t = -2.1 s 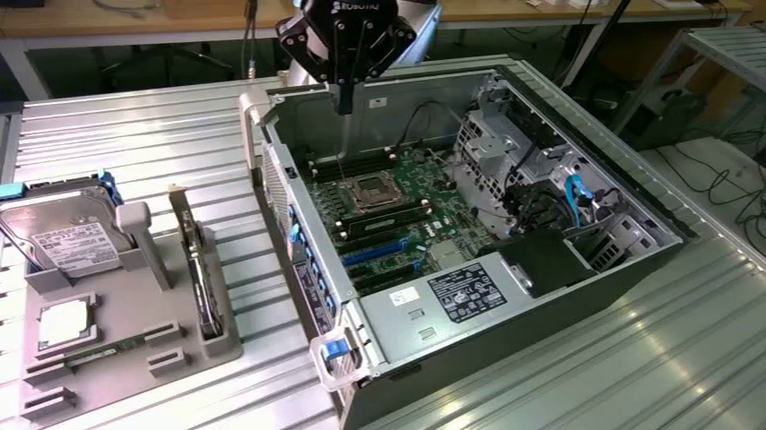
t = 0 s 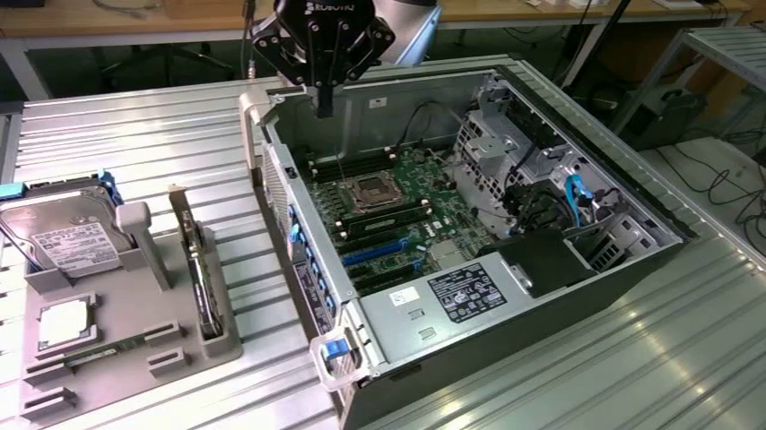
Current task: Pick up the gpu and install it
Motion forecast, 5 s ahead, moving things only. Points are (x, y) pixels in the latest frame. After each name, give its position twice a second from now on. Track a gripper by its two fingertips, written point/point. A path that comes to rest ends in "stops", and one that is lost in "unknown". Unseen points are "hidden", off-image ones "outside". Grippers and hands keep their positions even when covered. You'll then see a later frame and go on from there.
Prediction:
gripper: (323, 111)/(323, 111) (319, 112)/(318, 112) (313, 112)/(313, 113) (308, 113)/(307, 113) (303, 114)/(302, 114) (297, 115)/(296, 115) (293, 116)/(292, 116) (289, 116)/(289, 117) (284, 117)/(284, 117) (279, 118)/(279, 118) (273, 120)/(272, 120)

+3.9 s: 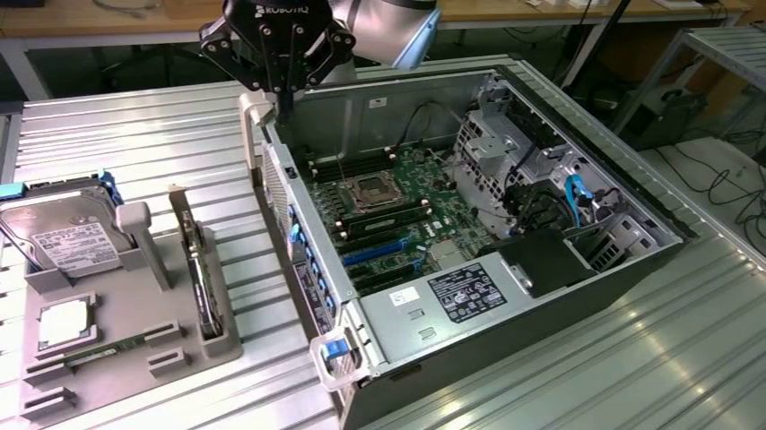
gripper: (285, 117)/(285, 117) (280, 118)/(280, 118) (275, 119)/(274, 119) (266, 121)/(266, 121) (260, 122)/(259, 123) (254, 124)/(253, 124) (247, 125)/(247, 125) (240, 127)/(239, 127) (233, 129)/(232, 130) (227, 131)/(226, 131) (219, 134)/(218, 134)

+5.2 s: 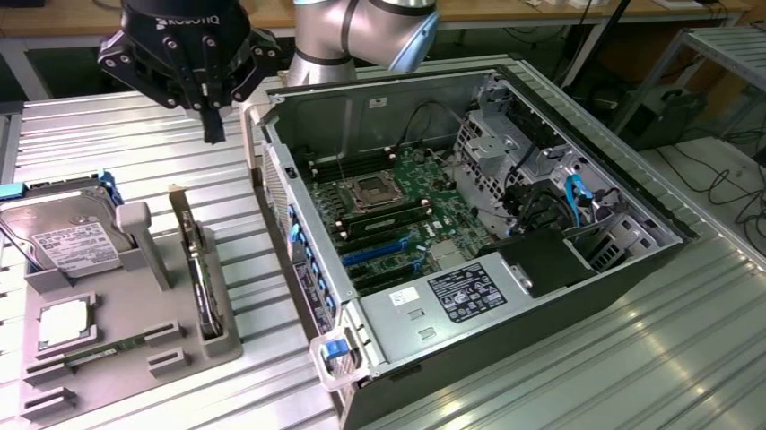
gripper: (216, 135)/(215, 135) (209, 137)/(208, 137) (202, 139)/(202, 139) (196, 141)/(195, 141) (189, 143)/(189, 143) (182, 145)/(181, 145) (170, 148)/(169, 149) (162, 151)/(162, 151) (155, 153)/(155, 153) stops

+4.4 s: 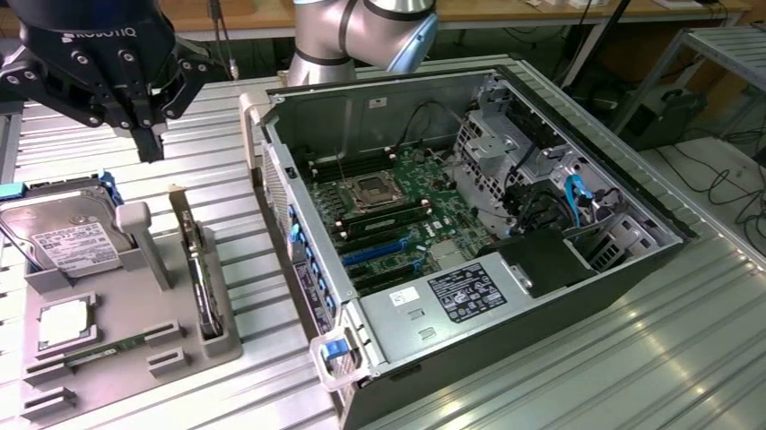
gripper: (154, 153)/(153, 154) (153, 153)/(153, 154) (153, 153)/(153, 154) (160, 153)/(146, 155) (172, 151)/(134, 156) (184, 147)/(119, 155) (190, 144)/(110, 154) (191, 148)/(110, 158) (193, 154)/(111, 165) (194, 159)/(114, 171) (195, 165)/(117, 179)

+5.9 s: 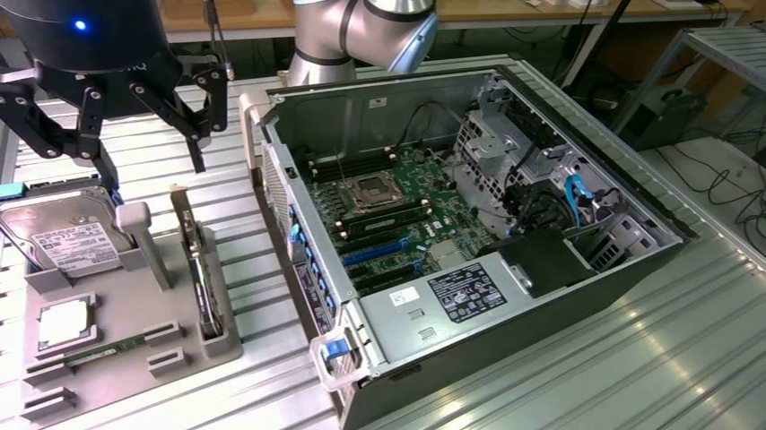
gripper: (195, 166)/(117, 181) (195, 167)/(117, 182) (197, 171)/(119, 186) (198, 176)/(121, 192) (198, 178)/(122, 195) (199, 179)/(123, 196) (199, 181)/(123, 198) stops

